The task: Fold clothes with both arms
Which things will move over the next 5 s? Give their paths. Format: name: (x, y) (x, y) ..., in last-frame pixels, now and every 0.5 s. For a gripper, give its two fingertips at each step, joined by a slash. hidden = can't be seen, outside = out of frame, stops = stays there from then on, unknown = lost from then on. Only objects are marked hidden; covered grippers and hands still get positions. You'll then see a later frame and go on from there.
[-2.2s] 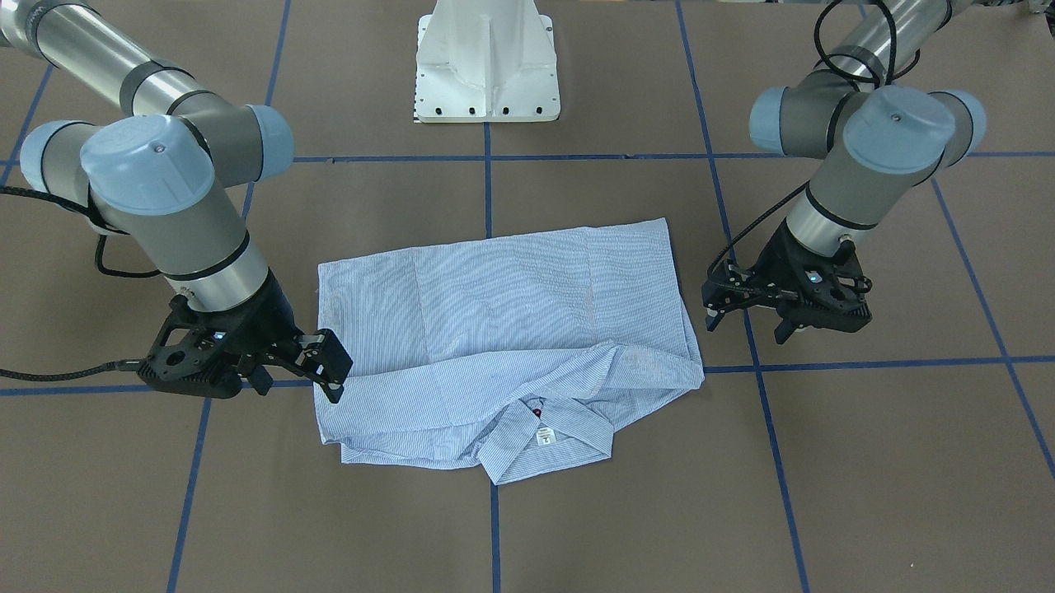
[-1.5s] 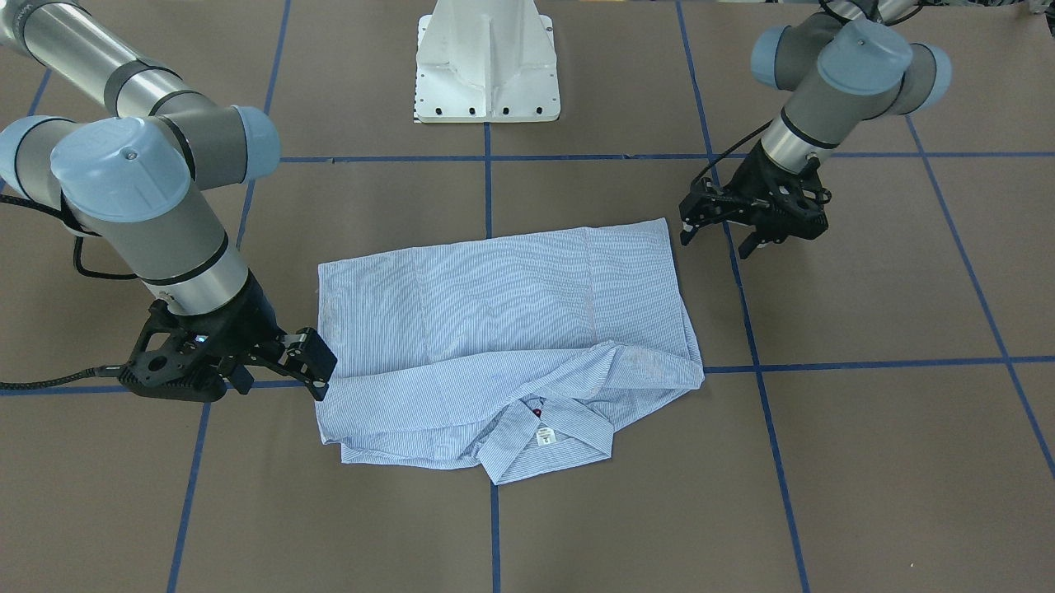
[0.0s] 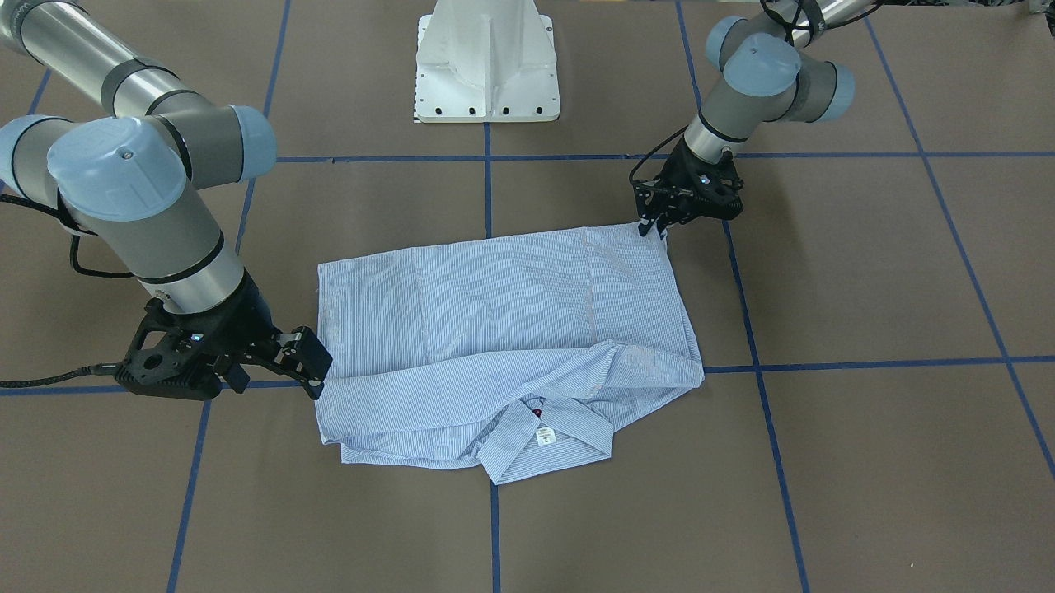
light blue striped shirt: (506, 343) (537, 351) (569, 359) (592, 374) (609, 396) (625, 417) stops
robot's left gripper: (657, 237)/(638, 234) (650, 228)/(650, 228) (725, 283)/(724, 283) (799, 439)/(798, 439) (795, 512)/(793, 512) (839, 499)/(792, 493) (861, 458)/(792, 443) (864, 443)/(796, 428) (859, 431)/(792, 415) (851, 419)/(785, 400) (850, 417)/(785, 399)
robot's right gripper: (316, 394)/(248, 388) (316, 394)/(247, 388) (319, 393)/(250, 388) (323, 389)/(254, 385) (326, 383)/(257, 379) (380, 376)/(312, 373) (457, 370)/(389, 367) (487, 366)/(418, 371) (513, 383)/(444, 400) (545, 396)/(487, 421) (550, 400)/(508, 432)

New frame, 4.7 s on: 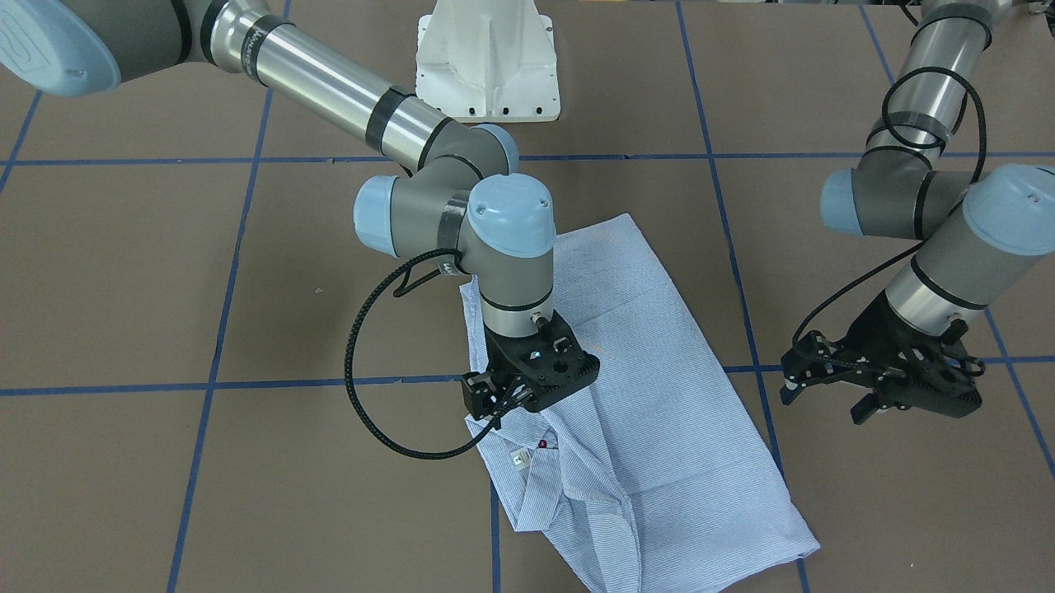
robot's right gripper: (549, 396)/(496, 424) (551, 401)/(513, 432) (548, 409)/(532, 424) (542, 419)/(541, 419) (486, 432)/(486, 432) (497, 406)/(473, 421) (523, 346)/(460, 357) (509, 323)/(455, 315) (492, 321)/(452, 315) (487, 319)/(448, 312) (484, 303)/(446, 298)

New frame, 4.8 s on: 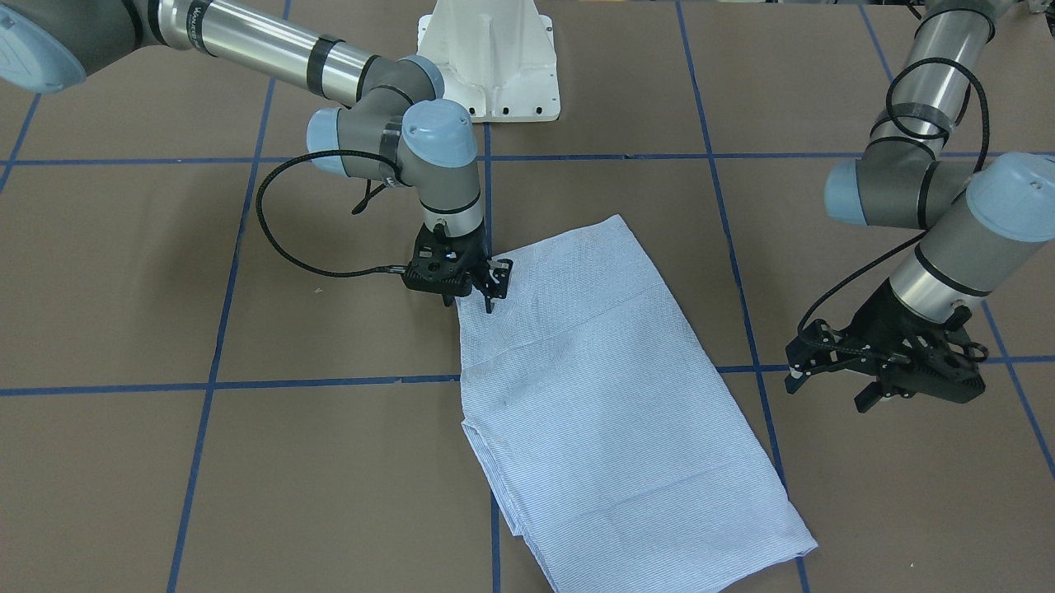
light blue striped shirt: (622, 417) (622, 417) (622, 417) (621, 417) (621, 416) (620, 415) (614, 410) (601, 401) (581, 387) (561, 373) (549, 364)
robot's left gripper: (854, 407)/(789, 388) (854, 406)/(789, 388) (853, 406)/(789, 388) (853, 406)/(788, 388) (854, 406)/(789, 387) (853, 406)/(789, 387) (852, 405)/(788, 386) (834, 393)/(771, 376) (724, 291)/(671, 275) (635, 220)/(590, 212) (605, 194)/(564, 196)
robot's right gripper: (489, 310)/(450, 304) (482, 298)/(448, 293) (484, 293)/(454, 289) (480, 295)/(451, 291) (475, 294)/(458, 292) (471, 294)/(460, 293) (466, 273)/(465, 273) (456, 254)/(456, 254) (449, 204)/(448, 204) (435, 203)/(434, 203) (435, 205)/(433, 204)

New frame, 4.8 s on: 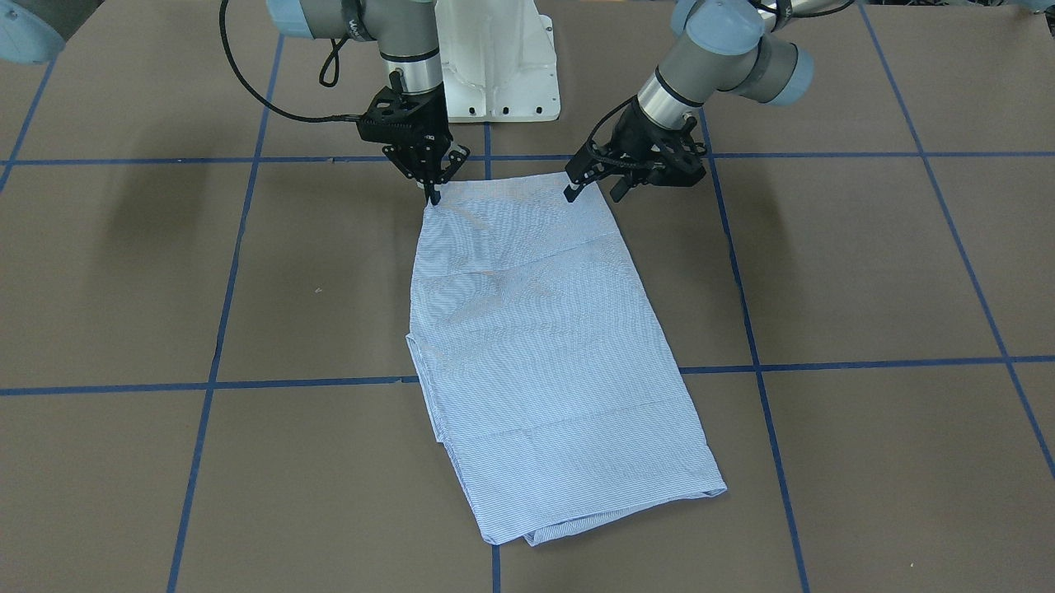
robot's left gripper: (612, 201)/(569, 200) (602, 190)/(561, 193) (597, 184)/(558, 189) (596, 184)/(560, 189) (590, 187)/(565, 191) (583, 188)/(569, 190) (573, 186)/(572, 186) stops
robot's right gripper: (434, 204)/(433, 204) (443, 206)/(426, 204) (443, 206)/(427, 204) (444, 205)/(427, 203) (444, 205)/(427, 203) (441, 207)/(425, 205) (444, 217)/(413, 214) (457, 233)/(410, 229) (454, 242)/(413, 237) (453, 238)/(416, 232) (454, 235)/(419, 227)

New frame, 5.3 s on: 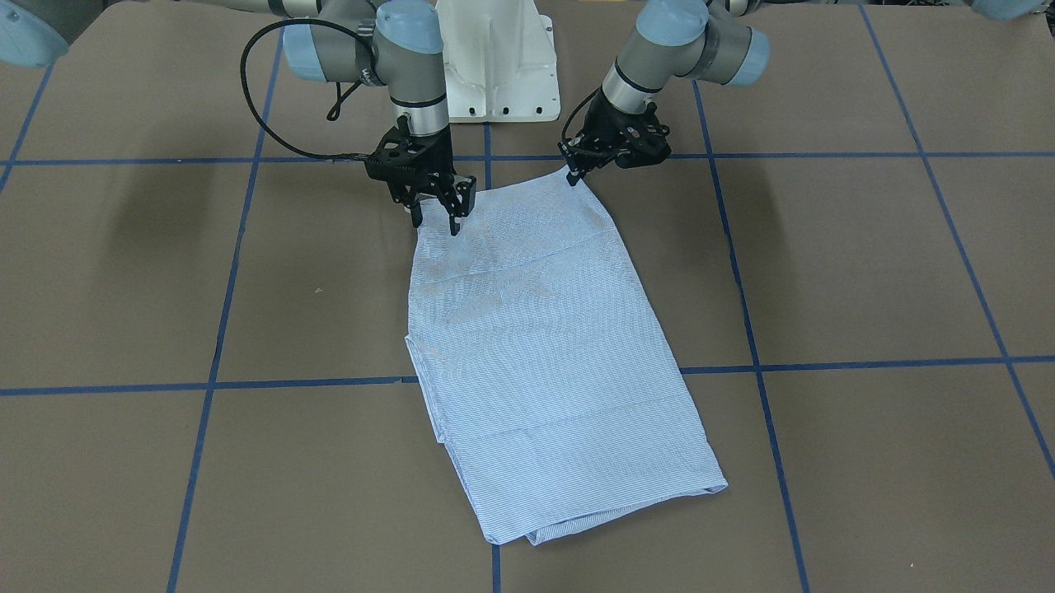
light blue striped shirt: (549, 364) (549, 364) (549, 364) (549, 362) (542, 341) (530, 310) (529, 301) (528, 292) (530, 301) (534, 323) (537, 343)
robot's left gripper: (572, 184)/(572, 184) (572, 184)/(571, 184) (572, 184)/(572, 184) (569, 180)/(569, 180) (561, 163)/(560, 163) (548, 107)/(548, 106) (554, 82)/(554, 82) (577, 139)/(577, 139) (621, 258)/(621, 258) (650, 370)/(649, 370) (677, 391)/(645, 391)
robot's right gripper: (454, 234)/(419, 227) (449, 235)/(422, 229) (438, 234)/(438, 233) (440, 234)/(440, 234) (435, 212)/(434, 212) (416, 143)/(415, 142) (412, 114)/(411, 113) (438, 181)/(437, 181) (463, 270)/(462, 270) (478, 387)/(477, 386) (492, 404)/(466, 399)

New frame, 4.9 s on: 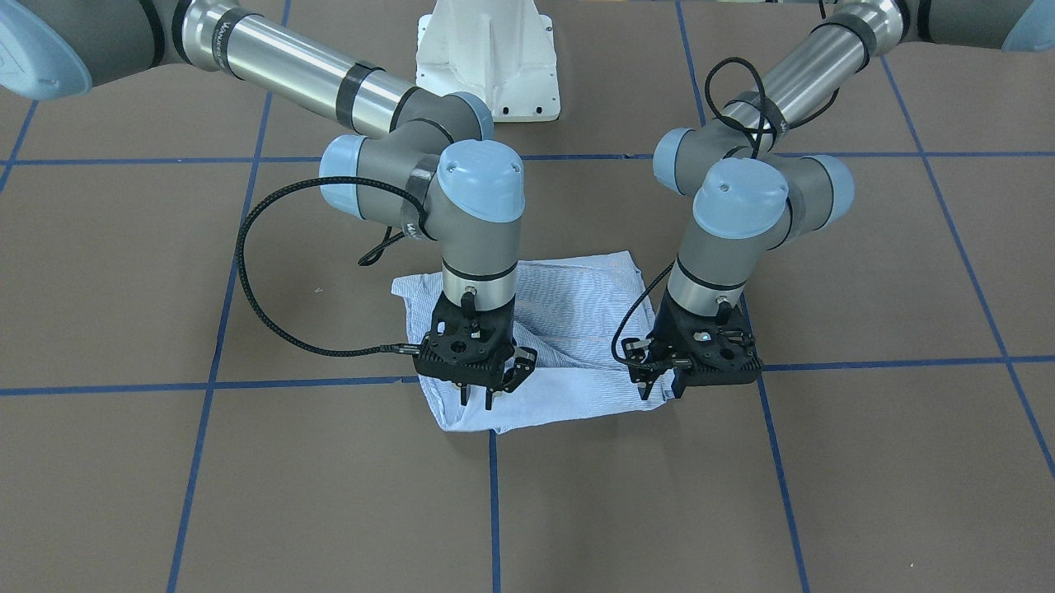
robot's left gripper: (672, 393)/(645, 395) (723, 357)/(661, 348) (730, 351)/(669, 340) (731, 351)/(669, 340) (731, 350)/(669, 340) (730, 349)/(669, 339) (729, 343)/(667, 333) (730, 342)/(668, 331) (741, 324)/(679, 312) (876, 308)/(801, 290) outside/(1009, 265)
robot's right gripper: (485, 405)/(468, 402) (528, 362)/(464, 352) (530, 323)/(470, 316) (505, 317)/(455, 328) (486, 324)/(467, 329) (466, 348)/(465, 348) (473, 401)/(472, 401) (490, 424)/(460, 435) (456, 423)/(384, 443) (263, 370)/(178, 394) (9, 281)/outside

